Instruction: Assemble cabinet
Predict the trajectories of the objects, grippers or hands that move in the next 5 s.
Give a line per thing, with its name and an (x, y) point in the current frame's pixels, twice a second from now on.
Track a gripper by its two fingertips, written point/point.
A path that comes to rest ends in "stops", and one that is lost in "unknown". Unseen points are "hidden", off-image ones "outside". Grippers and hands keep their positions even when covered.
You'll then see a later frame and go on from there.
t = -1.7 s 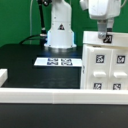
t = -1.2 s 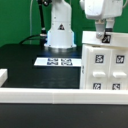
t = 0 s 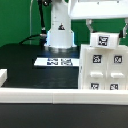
white cabinet top: (105, 40) (107, 40) (109, 40) (110, 40) stops
white cabinet body with doors: (104, 69) (106, 69) (107, 69) stops
gripper: (97, 37)/(119, 37) (101, 37)/(119, 38) (108, 38)/(118, 38) (114, 39)/(117, 38) (115, 34)/(121, 31) (117, 29)/(124, 24) (109, 28)/outside (104, 28)/outside (100, 28)/outside (103, 28)/(118, 28) (112, 30)/(111, 30)

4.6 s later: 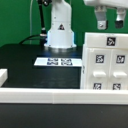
white cabinet top: (110, 41) (110, 41) (109, 41) (108, 41) (107, 41) (107, 41) (110, 41) stops
gripper: (105, 28)/(117, 28) (112, 31)/(110, 30) (110, 39)/(107, 37) (108, 39)/(107, 37) (104, 38)/(108, 37) (99, 38)/(113, 38) (96, 38)/(118, 38) (97, 37)/(119, 38) (102, 37)/(119, 38) (107, 37)/(115, 38) (109, 37)/(115, 39)

